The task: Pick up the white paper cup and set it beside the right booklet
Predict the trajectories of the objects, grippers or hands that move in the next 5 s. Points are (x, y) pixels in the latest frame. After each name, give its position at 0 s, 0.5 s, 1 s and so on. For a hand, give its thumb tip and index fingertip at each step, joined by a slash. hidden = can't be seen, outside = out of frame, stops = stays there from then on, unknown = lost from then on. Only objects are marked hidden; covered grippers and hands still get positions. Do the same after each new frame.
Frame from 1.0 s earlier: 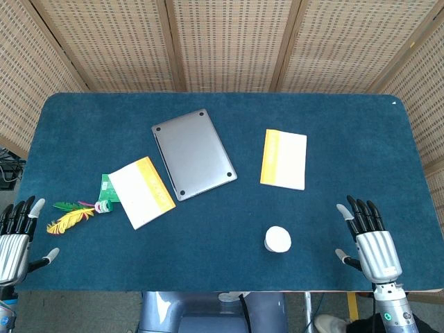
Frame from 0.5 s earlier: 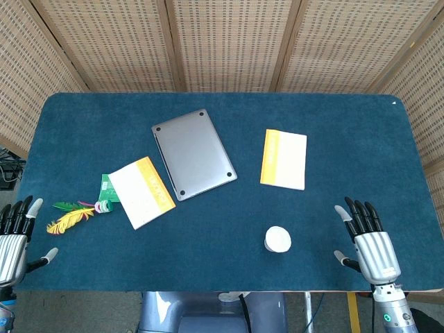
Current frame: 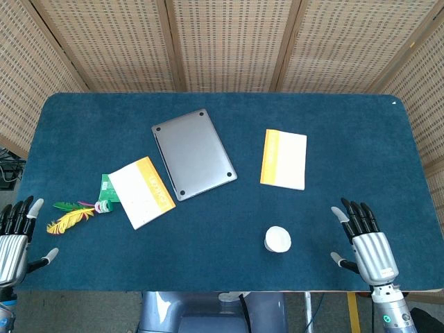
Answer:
white paper cup: (277, 239) (277, 239) (277, 239) (277, 239) (277, 239) (277, 239) (265, 232) (273, 198) (278, 195) (289, 198) (293, 198)
right robot hand: (333, 255)/(334, 209) (308, 263)/(300, 223) (288, 263)/(277, 223) (280, 259)/(270, 223) (279, 256)/(269, 223) (280, 253)/(272, 223) (268, 243)/(264, 216) (273, 210)/(276, 182) (279, 206)/(284, 179) (293, 209)/(297, 184) (292, 210)/(296, 176)

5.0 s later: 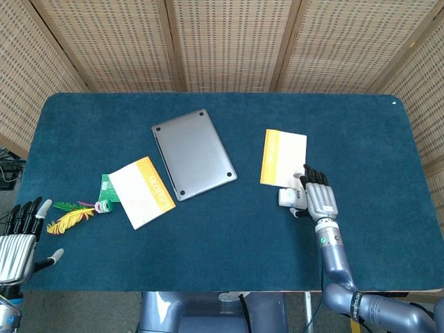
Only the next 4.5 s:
white paper cup: (293, 198) (293, 198) (293, 197) (292, 197) (288, 196) (277, 194) (281, 196) (286, 199) (298, 204) (303, 205)
left robot hand: (62, 251)/(49, 202) (63, 252)/(51, 202) (65, 253)/(55, 203) (67, 253)/(57, 204) (68, 254)/(58, 204) (69, 255)/(60, 205) (69, 255)/(61, 205) (68, 255)/(58, 205) (66, 254)/(56, 204) (63, 252)/(49, 202)
right robot hand: (292, 210)/(296, 176) (280, 216)/(280, 186) (282, 212)/(281, 185) (281, 210)/(281, 184) (278, 208)/(278, 184) (269, 203)/(275, 179) (272, 203)/(279, 182) (282, 210)/(286, 185) (293, 215)/(301, 180) (306, 225)/(314, 182)

